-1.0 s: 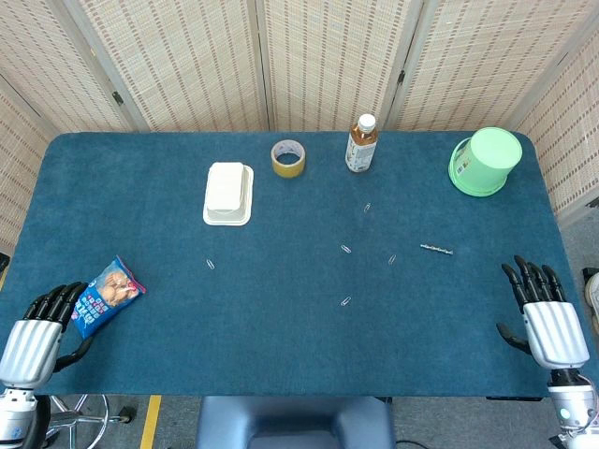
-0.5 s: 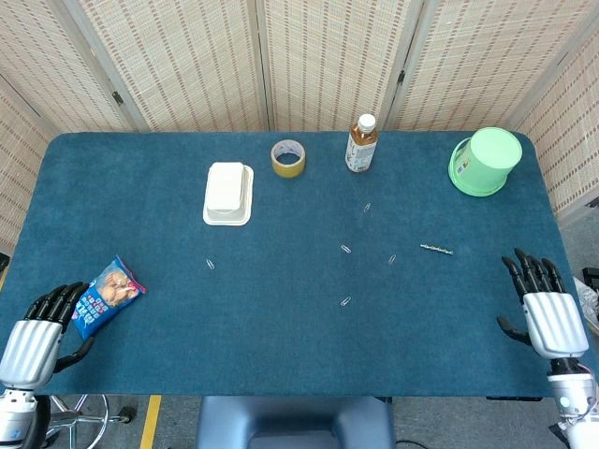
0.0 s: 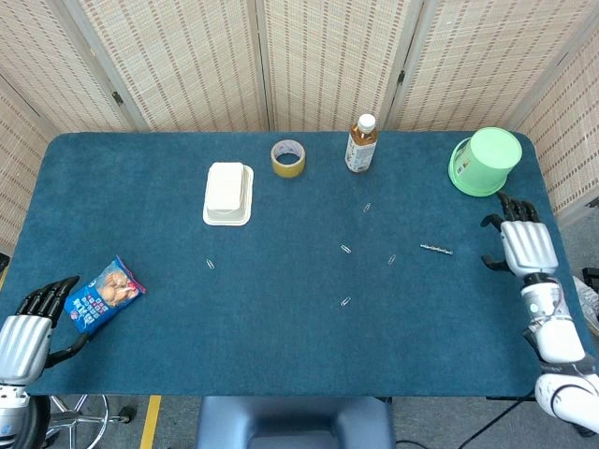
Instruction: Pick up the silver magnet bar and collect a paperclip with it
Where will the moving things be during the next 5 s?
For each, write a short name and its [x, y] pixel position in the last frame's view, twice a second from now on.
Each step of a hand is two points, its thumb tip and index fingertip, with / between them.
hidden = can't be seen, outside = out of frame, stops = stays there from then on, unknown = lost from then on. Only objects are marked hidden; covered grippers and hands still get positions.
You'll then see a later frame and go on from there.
silver magnet bar: [436, 249] [436, 249] [436, 249] [436, 249] hidden hidden hidden hidden [431, 240] [420, 241] [406, 248]
left robot hand: [88, 334]/[79, 277] [85, 332]/[70, 271] [82, 335]/[67, 274] [78, 338]/[61, 276] [71, 331]/[59, 277] [66, 327]/[57, 276] [67, 326]/[58, 276] [68, 326]/[61, 276] stops
right robot hand: [483, 256]/[482, 224] [446, 246]/[447, 230] [430, 248]/[431, 238] [422, 248]/[422, 240] [422, 247]/[421, 241] [424, 247]/[423, 242] [424, 248]/[424, 242] [423, 245]/[423, 240] [416, 239]/[416, 234] [406, 240]/[406, 235] [397, 250]/[396, 244]

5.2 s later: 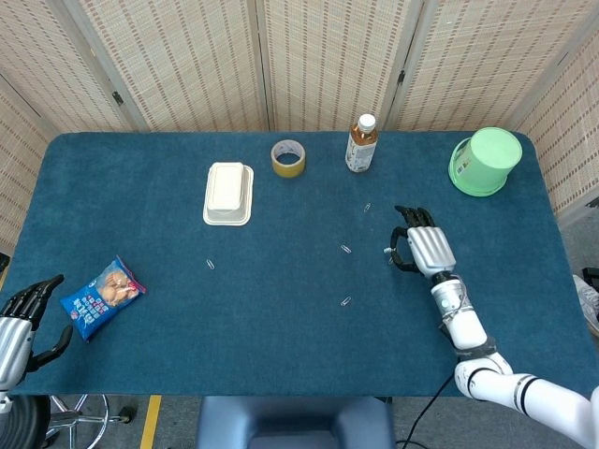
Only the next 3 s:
silver magnet bar: [401, 251] [406, 256] [408, 253] [424, 251] [446, 257] [442, 263] [445, 262]
metal paperclip: [392, 259] [392, 259] [394, 256] [409, 253] [433, 259] [434, 274] [439, 276]
left robot hand: [71, 326]/[64, 275] [74, 326]/[67, 276] [75, 326]/[69, 276] [78, 327]/[74, 277] [85, 328]/[81, 279] stops
right robot hand: [393, 254]/[392, 248] [400, 259]/[401, 254] [401, 257]/[402, 252] [419, 256]/[419, 251] [443, 263]/[444, 258] [443, 265]/[443, 229] [456, 281]/[450, 234]

